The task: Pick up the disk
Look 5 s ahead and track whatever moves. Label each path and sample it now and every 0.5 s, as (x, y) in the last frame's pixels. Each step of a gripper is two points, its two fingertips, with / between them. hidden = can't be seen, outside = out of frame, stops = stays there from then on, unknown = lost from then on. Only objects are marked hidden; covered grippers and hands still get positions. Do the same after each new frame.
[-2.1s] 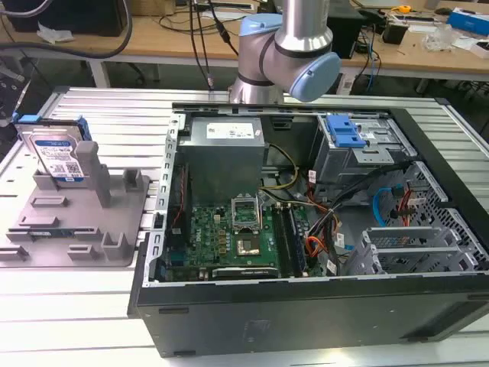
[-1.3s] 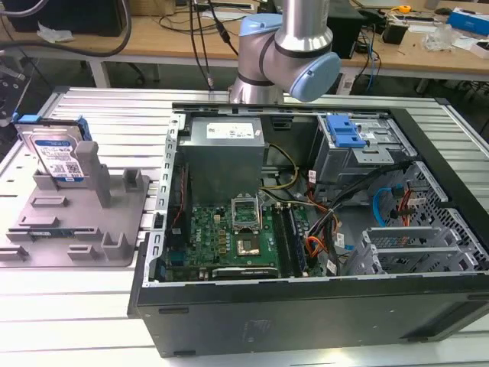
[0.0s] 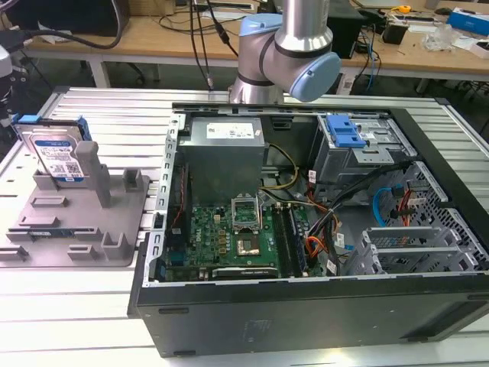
black two-finger gripper: (20, 138)/(23, 126) (21, 138)/(21, 127) (21, 138)/(18, 128) (22, 138)/(12, 132) (23, 138)/(3, 141) (22, 138)/(0, 146) (22, 138)/(0, 150) (21, 138)/(0, 153) (22, 138)/(2, 156) (23, 138)/(6, 157) (24, 135)/(9, 155)

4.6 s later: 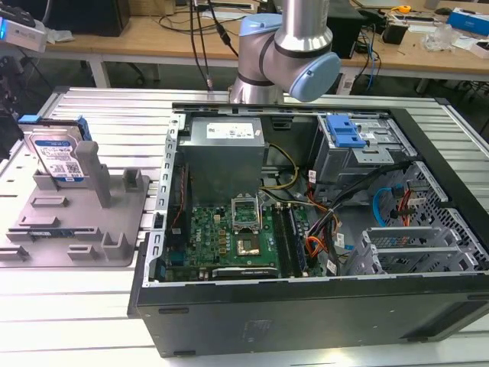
black two-finger gripper: (23, 138)/(7, 158) (24, 134)/(10, 154) (24, 130)/(10, 150) (22, 124)/(9, 144) (23, 116)/(11, 135) (26, 109)/(14, 128) (28, 105)/(16, 124) (28, 105)/(16, 124) (30, 104)/(17, 123) (31, 105)/(19, 124) (33, 109)/(21, 127)

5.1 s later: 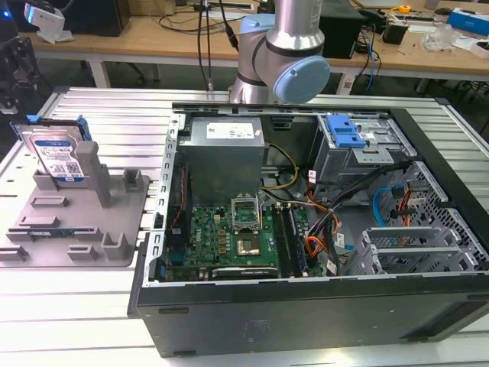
black two-finger gripper: (34, 109)/(21, 128) (36, 112)/(24, 131) (38, 116)/(26, 134) (41, 119)/(29, 137) (43, 121)/(31, 140) (44, 124)/(33, 143) (45, 125)/(34, 144) (45, 126)/(34, 144) (45, 128)/(35, 145) (44, 129)/(35, 145) (41, 135)/(37, 144)

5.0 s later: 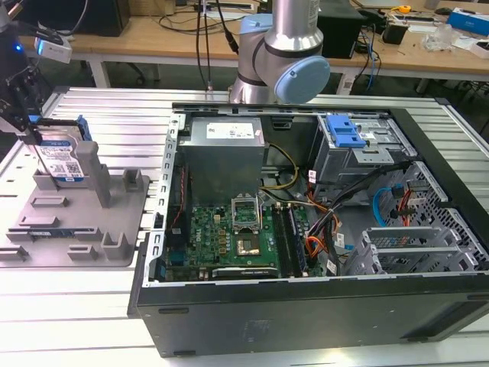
hard disk in blue caddy: (60, 154) (60, 154) (60, 154) (60, 154) (57, 146) (54, 139) (51, 132) (45, 120) (37, 101) (29, 83) (20, 62)
black two-finger gripper: (41, 135)/(37, 144) (41, 136)/(37, 144) (41, 136)/(37, 144) (41, 136)/(37, 144) (37, 128)/(33, 136) (33, 120)/(29, 128) (29, 113)/(25, 120) (21, 99)/(18, 106) (10, 77)/(7, 85) (2, 61)/(0, 69) outside

